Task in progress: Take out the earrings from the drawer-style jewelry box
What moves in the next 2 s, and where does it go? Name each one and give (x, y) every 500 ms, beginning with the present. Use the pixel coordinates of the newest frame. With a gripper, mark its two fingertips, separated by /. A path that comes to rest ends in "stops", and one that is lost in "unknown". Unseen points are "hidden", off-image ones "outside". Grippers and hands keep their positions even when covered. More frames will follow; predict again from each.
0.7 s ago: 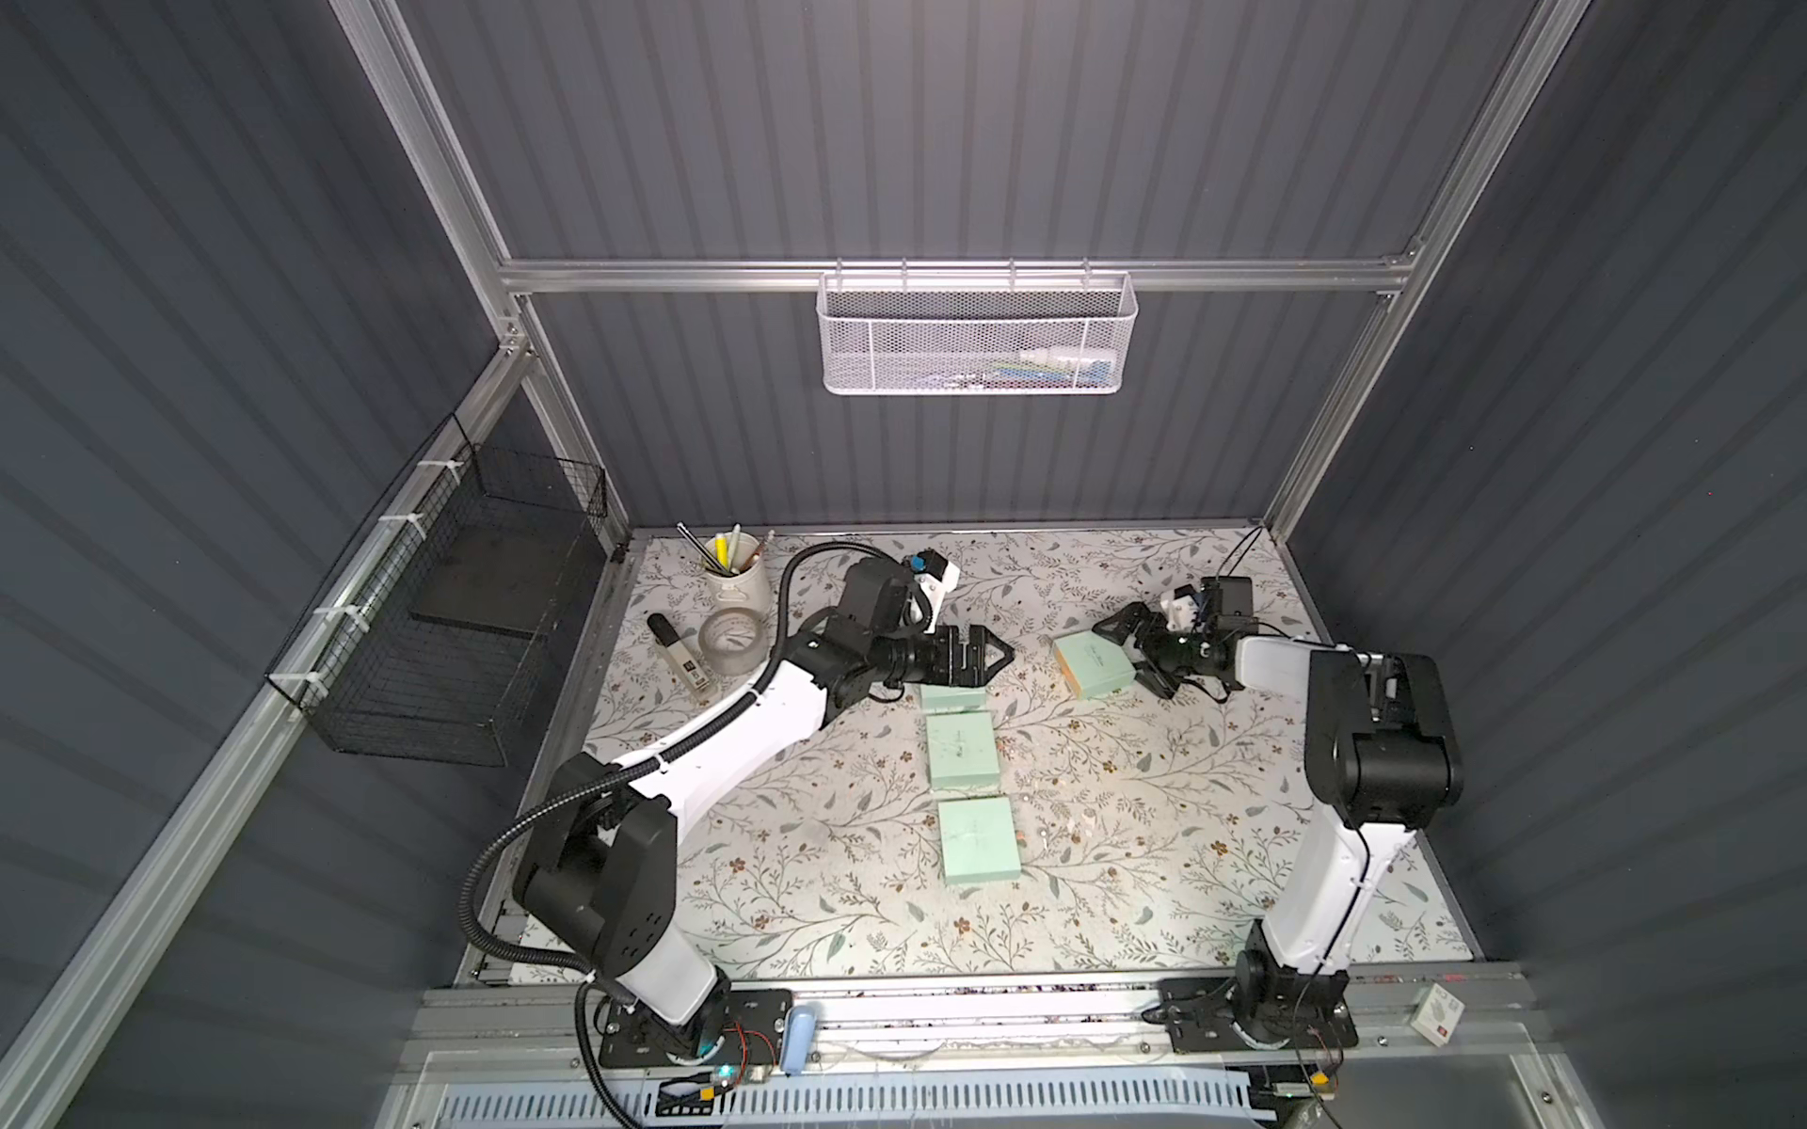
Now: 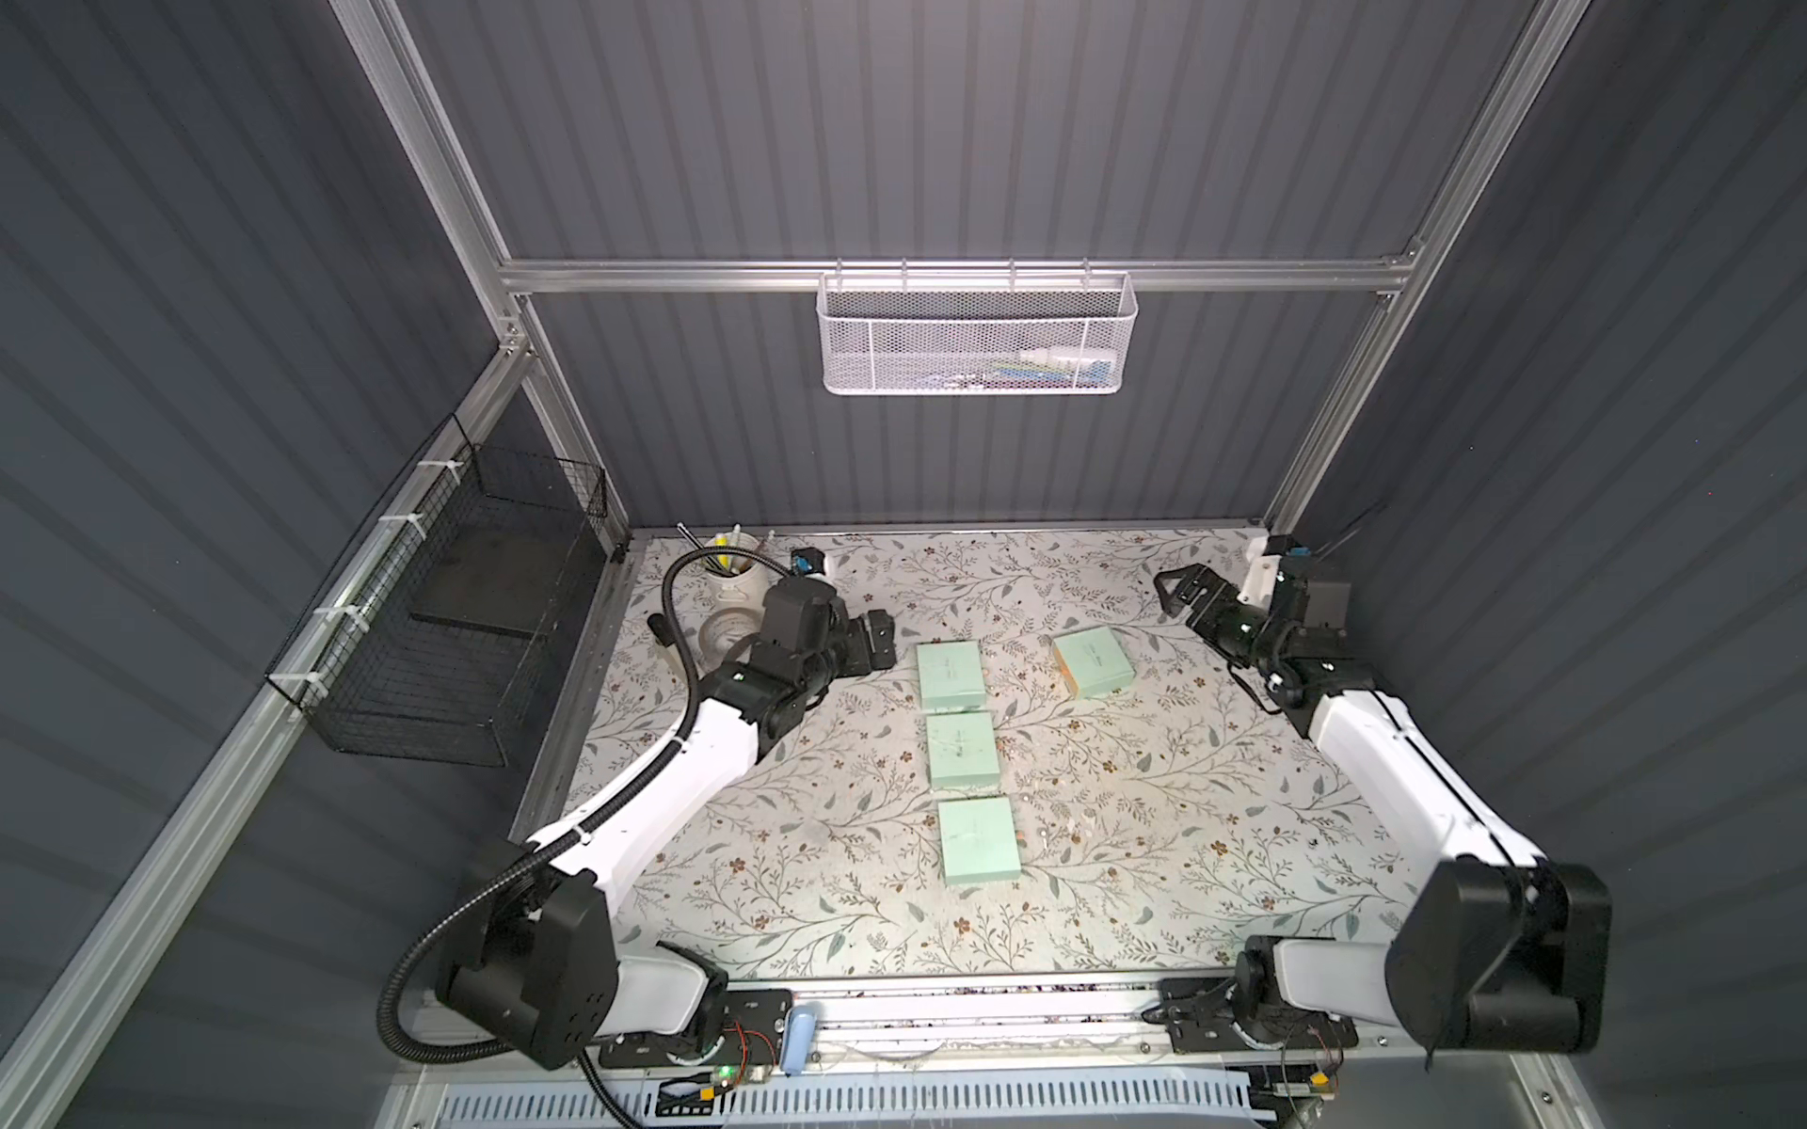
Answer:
left gripper: (887, 615)/(892, 660) (806, 645)/(843, 667) (726, 674)/(794, 673) (678, 692)/(765, 678) (678, 692)/(765, 680)
right gripper: (1158, 576)/(1169, 610) (1172, 611)/(1173, 647) (1186, 645)/(1178, 683) (1195, 664)/(1180, 705) (1197, 660)/(1180, 703)

